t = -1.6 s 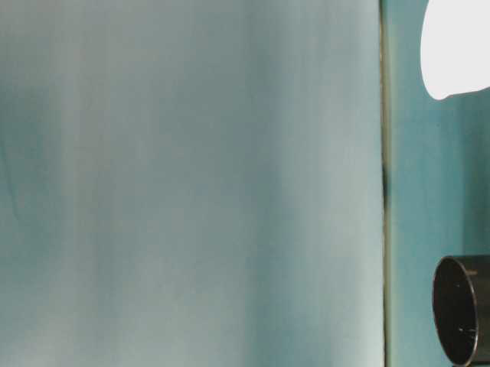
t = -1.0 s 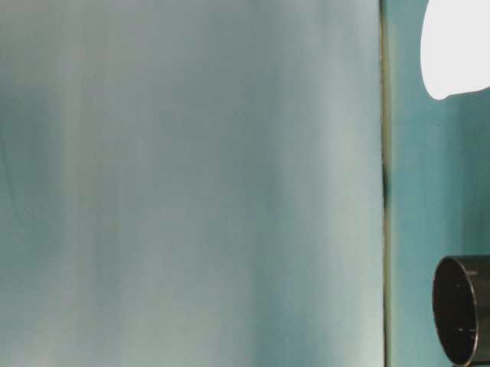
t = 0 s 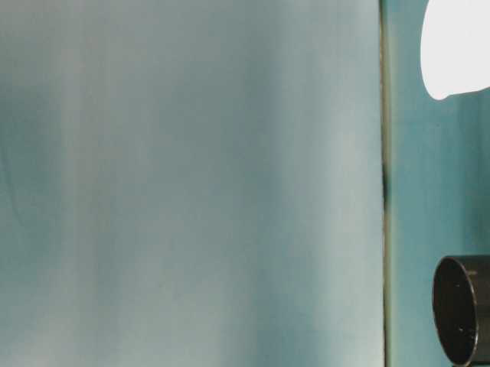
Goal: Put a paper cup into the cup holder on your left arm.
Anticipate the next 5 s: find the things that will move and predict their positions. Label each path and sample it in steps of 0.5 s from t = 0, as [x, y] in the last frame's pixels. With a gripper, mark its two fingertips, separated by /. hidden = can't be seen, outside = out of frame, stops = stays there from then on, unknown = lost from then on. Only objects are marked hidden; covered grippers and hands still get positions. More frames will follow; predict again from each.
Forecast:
black cup holder with handle: [476, 310] [476, 310] [476, 310] [476, 310] [476, 310] [472, 306] [469, 302] [459, 276] [442, 194] [458, 176] [464, 165]
left gripper: outside outside outside outside outside outside [472, 361]/[485, 365] [459, 337]/[474, 342] [442, 258]/[457, 262] [458, 239]/[475, 243] [466, 228]/[483, 231]

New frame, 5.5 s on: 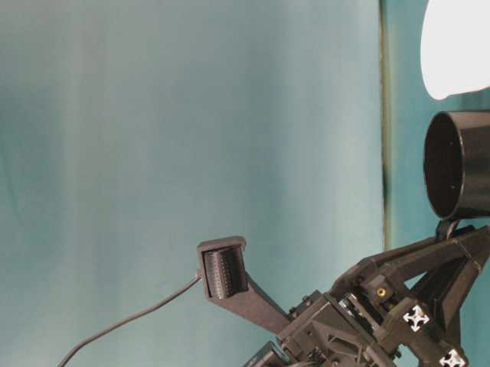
left gripper: [475, 228]/[488, 229] [479, 227]/[488, 230] [481, 226]/[488, 229] [481, 228]/[488, 231] [475, 240]/[488, 245] [465, 259]/[488, 266] [456, 278]/[488, 288] [447, 298]/[486, 311] [445, 304]/[485, 320] stops
right gripper: outside outside outside outside outside outside outside [367, 24]/[360, 19] [399, 23]/[391, 19] [450, 43]/[440, 39] [459, 48]/[453, 46]

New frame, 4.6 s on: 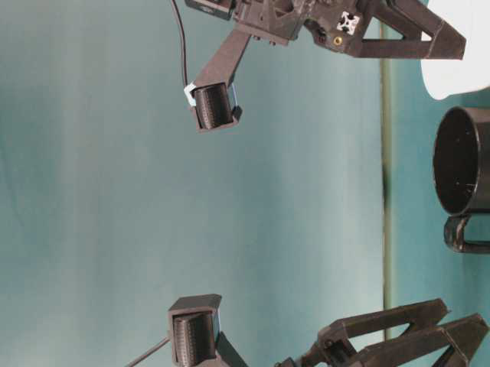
white paper cup: [467, 43] [467, 43] [466, 36] [448, 30] [388, 65] [353, 133] [391, 154] [426, 163] [436, 162] [439, 164] [441, 164]
left gripper: [446, 306]/[485, 321] [446, 307]/[486, 322] [449, 310]/[488, 324] [453, 314]/[488, 328] [457, 317]/[488, 331] [457, 314]/[488, 329] [452, 309]/[488, 324] stops
right gripper: [464, 50]/[453, 46] [458, 47]/[453, 46] [454, 34]/[450, 33] [429, 24]/[426, 23] [357, 56]/[353, 55] [314, 120]/[311, 119] [357, 143]/[353, 142] [396, 154]/[392, 152] [408, 151]/[404, 151] [411, 154]/[408, 152] [415, 158]/[407, 145]

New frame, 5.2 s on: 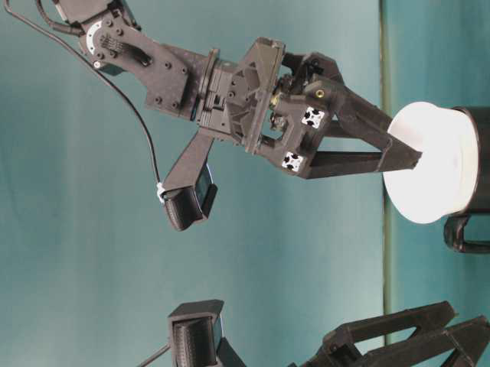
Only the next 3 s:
left gripper: [452, 309]/[488, 323] [453, 309]/[488, 323] [453, 309]/[488, 323] [451, 306]/[487, 320] [448, 303]/[485, 317] stops
right gripper: [419, 161]/[407, 138] [419, 161]/[407, 138] [382, 139]/[373, 116] [367, 106]/[368, 85] [352, 73]/[363, 53] [340, 46]/[358, 28] [341, 46]/[359, 28]

